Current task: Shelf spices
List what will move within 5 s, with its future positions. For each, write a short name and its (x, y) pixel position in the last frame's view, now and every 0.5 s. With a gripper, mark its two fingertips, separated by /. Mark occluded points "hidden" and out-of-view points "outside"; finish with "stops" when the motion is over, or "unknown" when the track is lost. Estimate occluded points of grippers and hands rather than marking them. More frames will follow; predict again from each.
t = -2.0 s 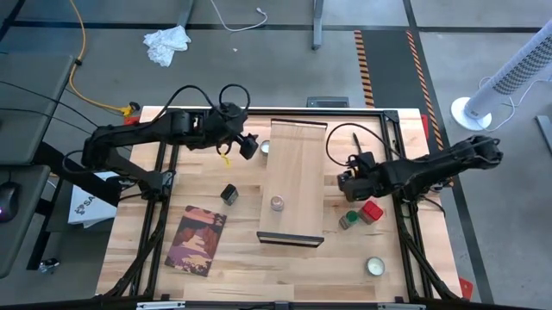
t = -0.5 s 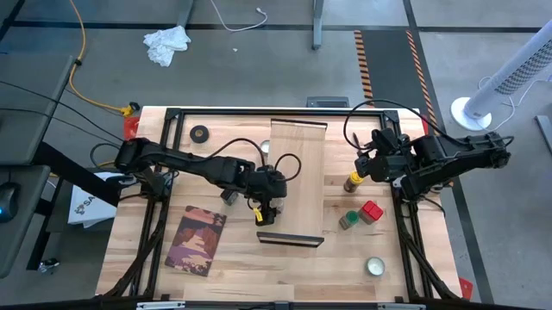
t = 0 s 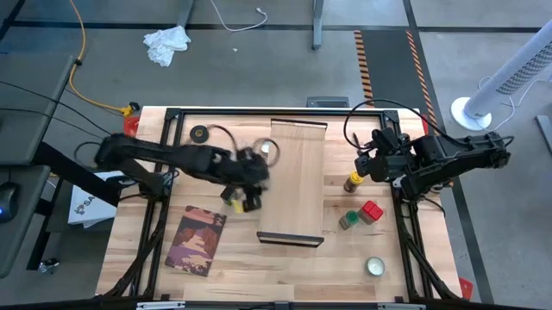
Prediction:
robot's left gripper: (265, 177)/(266, 188) (229, 226)/(229, 237) (240, 230)/(242, 241) (238, 229)/(241, 243) (235, 185)/(243, 198) (268, 188)/(268, 188) (304, 217)/(304, 217) (276, 251)/(276, 251) (276, 245)/(276, 245) (264, 235)/(264, 235) (248, 212)/(248, 212)
robot's right gripper: (357, 152)/(372, 144) (357, 152)/(372, 144) (357, 153)/(372, 146) (357, 154)/(371, 146) (358, 132)/(369, 126) (331, 115)/(331, 115) (329, 115)/(329, 115) (327, 112)/(327, 112) (322, 116)/(322, 116) (322, 126)/(322, 126) (337, 136)/(337, 136)

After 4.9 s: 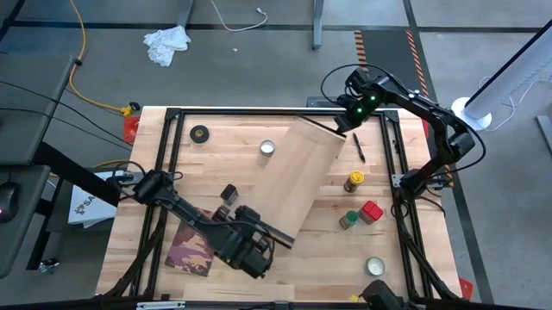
wooden shelf with black legs: (293, 181) (297, 170) (298, 168) (297, 165) (294, 162) (292, 162) (291, 163) (290, 163) (287, 165) (281, 167) (273, 171)
green spice tin with black lid: (229, 195) (227, 192) (226, 191) hidden (210, 194) (210, 194) (210, 194) (210, 194) (210, 194) (210, 194) hidden
robot's left gripper: (250, 218)/(250, 218) (248, 193)/(248, 193) (248, 192)/(248, 192) (246, 186)/(246, 186) (242, 176)/(242, 176) (233, 170)/(233, 170) (222, 171)/(222, 171) (213, 166)/(213, 166) (216, 174)/(216, 174) (215, 185)/(215, 185) (208, 186)/(208, 186)
robot's right gripper: (335, 136)/(335, 136) (342, 134)/(342, 134) (343, 136)/(343, 136) (346, 136)/(346, 136) (345, 134)/(345, 134) (346, 141)/(346, 141) (350, 145)/(350, 145) (360, 142)/(360, 142) (359, 157)/(359, 157) (350, 168)/(350, 168) (339, 182)/(339, 182)

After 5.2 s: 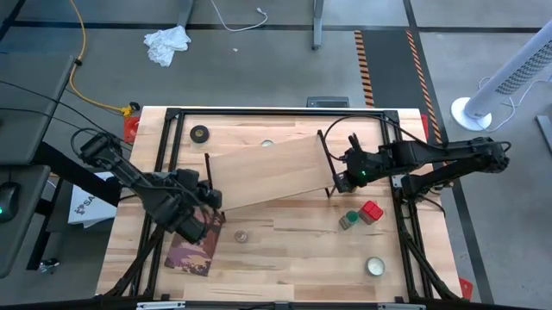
robot's left gripper: (208, 180)/(208, 180) (209, 159)/(209, 159) (219, 146)/(219, 146) (217, 141)/(217, 141) (202, 167)/(202, 167) (205, 157)/(205, 157) (208, 141)/(208, 141) (204, 156)/(204, 156) (193, 172)/(193, 172) (195, 159)/(195, 159) (199, 147)/(199, 147)
robot's right gripper: (339, 183)/(339, 183) (339, 178)/(339, 178) (335, 190)/(335, 190) (336, 191)/(336, 191) (337, 190)/(337, 190) (335, 191)/(335, 191) (333, 191)/(333, 191) (339, 191)/(339, 191) (338, 191)/(338, 191) (329, 188)/(329, 188) (335, 187)/(335, 187)

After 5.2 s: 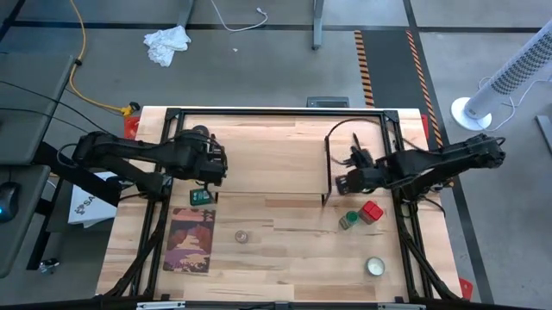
wooden shelf with black legs: (269, 169) (270, 168) (270, 168) (270, 168) (270, 168) (273, 166) (279, 162) (279, 162) (279, 162) (285, 162) (287, 162)
small clear spice jar: (241, 237) (241, 237) (241, 237) (241, 237) (241, 237) (241, 237) (241, 237) (241, 237) (241, 237) (243, 239) (248, 247)
green spice tin with black lid: (202, 197) hidden (202, 197) (202, 197) (202, 197) hidden (202, 197) hidden hidden hidden (263, 220)
purple illustrated notebook: (190, 240) (190, 240) (190, 240) (190, 240) (190, 240) (190, 240) (190, 240) (190, 240) (190, 240) (191, 254) (191, 255)
robot's left gripper: (201, 143)/(201, 143) (208, 177)/(208, 177) (203, 166)/(209, 174) (199, 173)/(205, 188) (187, 199)/(187, 200) (208, 193)/(208, 193) (200, 185)/(200, 185) (195, 191)/(195, 191) (202, 196)/(202, 196) (230, 215)/(230, 215) (264, 217)/(264, 217)
robot's right gripper: (345, 179)/(345, 179) (354, 179)/(354, 179) (346, 181)/(350, 173) (339, 196)/(346, 185) (352, 193)/(352, 193) (348, 192)/(348, 192) (347, 191)/(347, 191) stops

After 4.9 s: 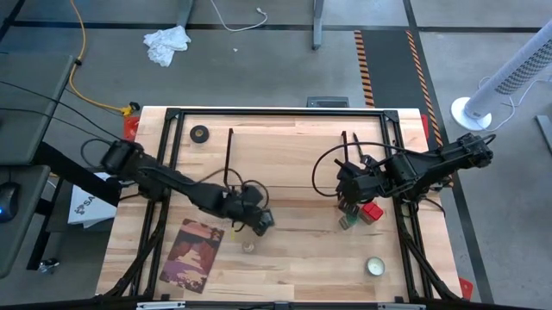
wooden shelf with black legs: (287, 162) (287, 162) (287, 162) (287, 162) (288, 156) (288, 156) (288, 156) (282, 156) (270, 156) (263, 156) (263, 156)
green spice tin with black lid: (263, 220) (264, 220) (280, 223) (297, 226) stops
robot's left gripper: (263, 216)/(263, 216) (243, 217)/(243, 217) (246, 218)/(246, 218) (287, 221)/(287, 221) (279, 194)/(279, 194) (245, 141)/(245, 141) (232, 128)/(232, 128) (230, 132)/(230, 132) (236, 151)/(236, 151) (269, 205)/(269, 205) (270, 225)/(270, 225)
robot's right gripper: (343, 188)/(343, 188) (334, 213)/(334, 213) (331, 238)/(331, 238) (342, 214)/(342, 214) (359, 188)/(359, 188) (368, 160)/(369, 160) (351, 140)/(351, 140) (333, 145)/(333, 145) (337, 150)/(337, 150) (334, 204)/(334, 204) (315, 236)/(315, 236)

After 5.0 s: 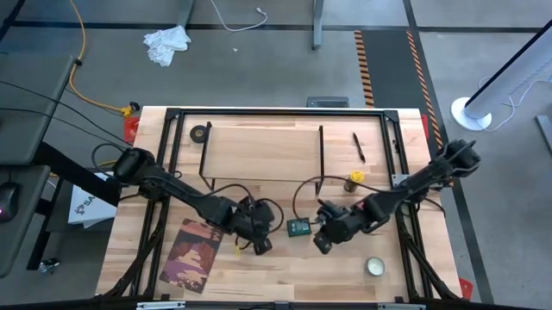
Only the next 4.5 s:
robot's left gripper: (270, 225)/(270, 225) (272, 228)/(272, 228) (275, 228)/(275, 228) (275, 229)/(275, 229) (280, 233)/(280, 233) (282, 232)/(282, 232) (288, 227)/(288, 227) (286, 212)/(286, 212) (278, 205)/(278, 205) (286, 238)/(286, 238)
robot's right gripper: (315, 236)/(315, 236) (311, 228)/(312, 228) (308, 234)/(309, 232) (306, 229)/(311, 226) (307, 223)/(314, 220) (300, 229)/(307, 226) (297, 228)/(298, 227) (301, 224)/(301, 224) (318, 225)/(318, 225) (320, 215)/(320, 215)

